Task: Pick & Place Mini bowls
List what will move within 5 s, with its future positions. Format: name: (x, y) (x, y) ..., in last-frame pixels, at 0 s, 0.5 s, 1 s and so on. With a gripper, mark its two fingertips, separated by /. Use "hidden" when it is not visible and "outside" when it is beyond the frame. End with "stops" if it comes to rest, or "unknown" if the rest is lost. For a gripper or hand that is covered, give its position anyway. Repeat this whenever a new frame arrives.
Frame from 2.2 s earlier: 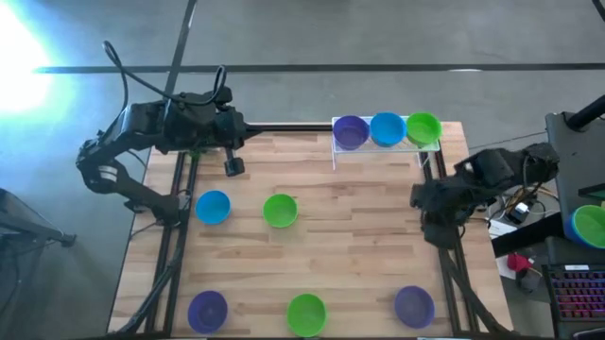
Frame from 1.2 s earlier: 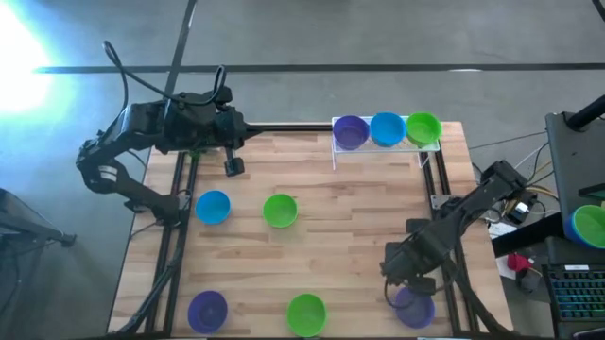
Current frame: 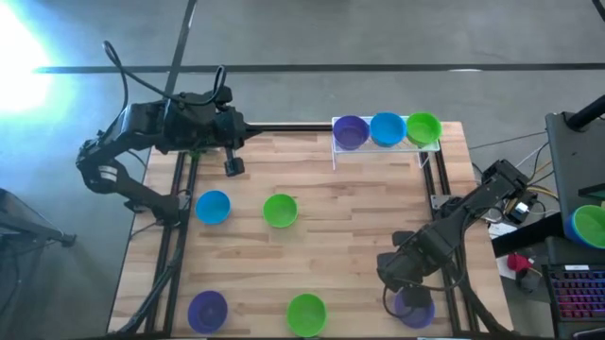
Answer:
purple mini bowl: (414, 307) (414, 307) (414, 307) (414, 307) (412, 308) (403, 311) (393, 309) (381, 289) (362, 251) (355, 213) (355, 210)
robot's right gripper: (404, 279)/(404, 279) (405, 288)/(403, 281) (403, 293)/(402, 286) (409, 293)/(407, 287) (407, 292)/(406, 288) (406, 290)/(406, 290) (394, 296)/(394, 296) (390, 274)/(390, 274) (375, 240)/(375, 240) (367, 202)/(367, 202) (367, 203)/(367, 203)

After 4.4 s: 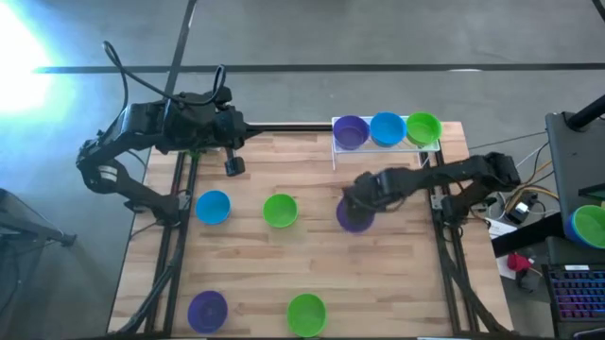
robot's left gripper: (262, 131)/(262, 131) (262, 131)/(262, 131) (262, 131)/(262, 131) (262, 131)/(262, 131) (262, 131)/(262, 131) (262, 131)/(262, 131) (274, 132)/(275, 137) (297, 137)/(299, 147) stops
robot's right gripper: (369, 206)/(369, 206) (367, 202)/(367, 202) (367, 203)/(367, 203) (364, 203)/(365, 202) (362, 204)/(367, 200) (359, 196)/(365, 193) (371, 193)/(376, 190) (378, 188)/(381, 185) (363, 195)/(367, 191) (359, 199)/(363, 195) (359, 203)/(363, 199)

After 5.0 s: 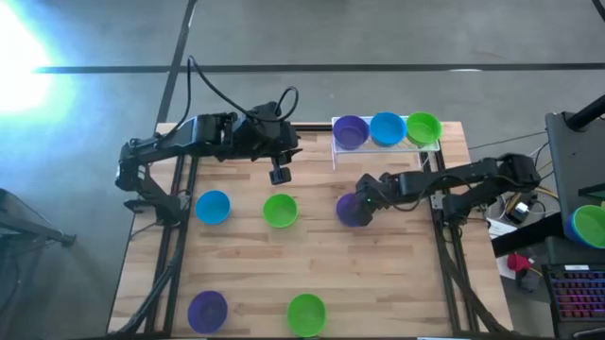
purple mini bowl: (354, 210) (354, 208) (354, 208) (354, 208) (354, 208) (354, 208) (354, 208) (351, 209) (351, 201) (350, 191) (356, 157)
robot's right gripper: (359, 203)/(363, 199) (359, 208)/(362, 205) (357, 205)/(357, 205) (356, 203)/(356, 203) (355, 202)/(357, 201) (359, 195)/(364, 192) (362, 200)/(368, 197) (361, 203)/(362, 202) (362, 195)/(362, 195) (360, 180)/(360, 180) (367, 147)/(367, 147)

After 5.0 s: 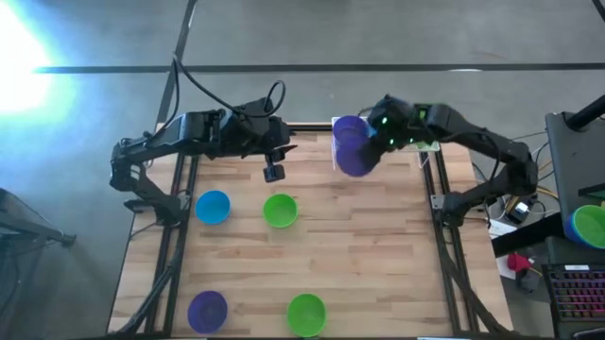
purple mini bowl: (356, 157) (359, 128) (354, 124) (351, 127) stops
robot's right gripper: (367, 147)/(367, 147) (371, 118)/(371, 118) (364, 115)/(364, 115) (362, 119)/(362, 119) (363, 117)/(366, 115) (363, 118)/(367, 115) (363, 117)/(366, 115) (366, 114)/(369, 112) (373, 108)/(375, 106) (366, 109)/(368, 107) (361, 117)/(361, 117)

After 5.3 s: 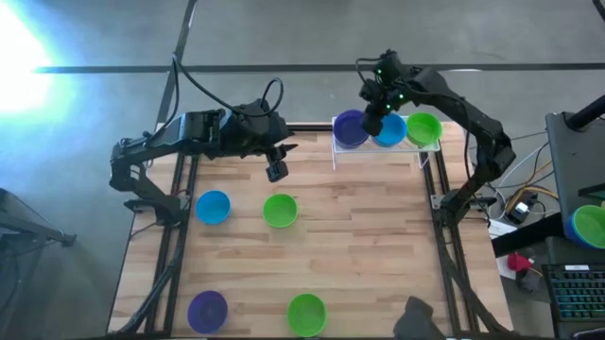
green mini bowl: (280, 211) (280, 211) (280, 211) (280, 211) (280, 211) (280, 211) (282, 211) (298, 209) (322, 203) (326, 208) (330, 212)
robot's left gripper: (293, 135)/(296, 144) (293, 135)/(296, 144) (296, 152)/(298, 162) (285, 183)/(285, 191) (276, 194)/(278, 201) (271, 193)/(274, 200) (272, 198)/(273, 200) (294, 191)/(294, 191) (319, 188)/(319, 188) (326, 195)/(326, 195) (325, 197)/(325, 197)
robot's right gripper: (362, 116)/(362, 116) (368, 107)/(368, 107) (388, 115)/(388, 115) (393, 148)/(393, 148) (391, 153)/(391, 153) (389, 156)/(389, 156) (389, 156)/(389, 156) (389, 156)/(389, 156) (390, 156)/(390, 156) (395, 155)/(395, 155) (396, 155)/(396, 155)

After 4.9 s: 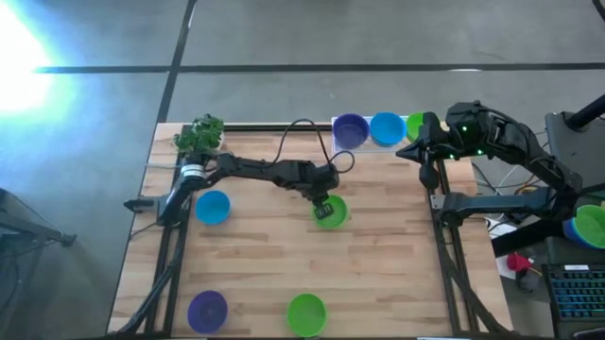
green mini bowl: (330, 212) (331, 212) (331, 212) (331, 212) (331, 212) (331, 212) (331, 212) (330, 212) (328, 212) (329, 206) (338, 195)
robot's left gripper: (325, 197)/(325, 197) (324, 195)/(325, 198) (321, 181)/(323, 186) (296, 155)/(298, 161) (273, 157)/(275, 163) (268, 155)/(270, 161) stops
robot's right gripper: (396, 155)/(396, 155) (396, 155)/(396, 155) (392, 163)/(392, 163) (375, 187)/(375, 187) (360, 190)/(361, 187) (346, 200)/(351, 197) (339, 202)/(343, 199) (338, 202)/(342, 200) (339, 204)/(339, 204) (340, 199)/(340, 199) (354, 185)/(354, 185)

